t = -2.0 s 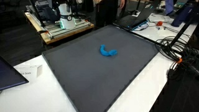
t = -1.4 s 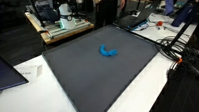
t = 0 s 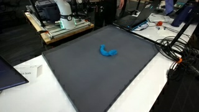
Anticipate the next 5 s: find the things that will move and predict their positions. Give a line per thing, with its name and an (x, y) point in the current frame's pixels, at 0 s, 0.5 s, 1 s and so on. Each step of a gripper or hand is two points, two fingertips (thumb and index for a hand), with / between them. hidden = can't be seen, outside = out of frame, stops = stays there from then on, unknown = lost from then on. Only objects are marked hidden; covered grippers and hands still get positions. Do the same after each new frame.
long blue dough roll: (108, 52) (108, 52) (108, 52) (108, 52) (108, 52) (108, 52) (108, 52) (108, 52) (106, 43) (104, 34) (102, 29)
gripper: (88, 17)/(99, 15) (89, 17)/(100, 16) (95, 24)/(106, 23) (100, 33)/(110, 33) (100, 41)/(110, 42) (99, 45)/(108, 47) (100, 47)/(106, 49) (103, 48)/(105, 48) (103, 42)/(104, 42) (102, 27)/(103, 27) (104, 7)/(105, 7)

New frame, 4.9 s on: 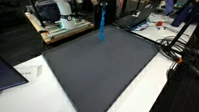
long blue dough roll: (102, 26) (103, 46) stops
small blue dough piece: hidden hidden hidden hidden hidden hidden hidden (113, 10) (106, 46) stops
gripper: (103, 10)/(104, 10) outside outside outside outside outside outside (105, 5)/outside (104, 11)/(117, 3) (100, 10)/(114, 9) (101, 9)/(114, 11)

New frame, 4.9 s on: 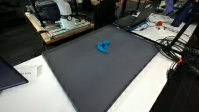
human hand: (118, 5)/(119, 7) outside outside outside outside outside outside (113, 2)/(116, 4) outside (118, 4)/(119, 7) (118, 5)/(119, 7)
gripper: (101, 8)/(114, 9) (104, 16)/(116, 19) (106, 23)/(116, 26) (107, 28)/(116, 30) (108, 34)/(116, 35) (108, 41)/(114, 40) (110, 44)/(115, 43) (104, 47)/(112, 44) (100, 50)/(109, 45) (96, 54)/(106, 48) (95, 55)/(104, 47)

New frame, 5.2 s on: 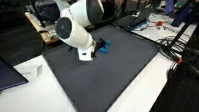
gripper: (95, 56)/(104, 48) (95, 55)/(103, 47) (92, 51)/(99, 43) (90, 49)/(98, 41) (90, 46)/(97, 38) (91, 43)/(99, 36) (92, 40)/(101, 35) (94, 37)/(103, 34) (95, 37)/(103, 35) stops

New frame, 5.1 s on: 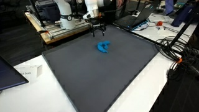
gripper: (95, 37)/(103, 36) (94, 37)/(102, 37) (94, 37)/(102, 37) (93, 37)/(100, 37) (92, 36)/(99, 36) (95, 31)/(102, 31) (102, 21)/(110, 20) (104, 21)/(110, 23) (100, 28)/(104, 33) (100, 34)/(104, 39) (97, 40)/(100, 46)

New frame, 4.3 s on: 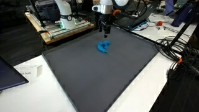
long blue dough roll: (103, 46) (103, 46) (103, 46) (103, 46) (105, 47) (106, 47) (107, 47) (107, 46) (106, 43) (105, 33) (104, 24)
small blue dough piece: (106, 46) (106, 46) (106, 46) (106, 46) hidden hidden hidden hidden (109, 43) (108, 32) (107, 22)
human hand: outside outside outside (121, 4)/(122, 6) (121, 4)/(122, 6) (122, 3)/(123, 5) outside outside outside outside (115, 5)/(116, 8)
gripper: (100, 32)/(105, 38) (98, 38)/(102, 43) (95, 42)/(98, 49) (97, 44)/(99, 50) (101, 44)/(103, 50) (102, 44)/(106, 50) (104, 46)/(107, 50) (105, 47)/(107, 49) (106, 44)/(106, 44) (104, 32)/(105, 32) (105, 18)/(105, 18)

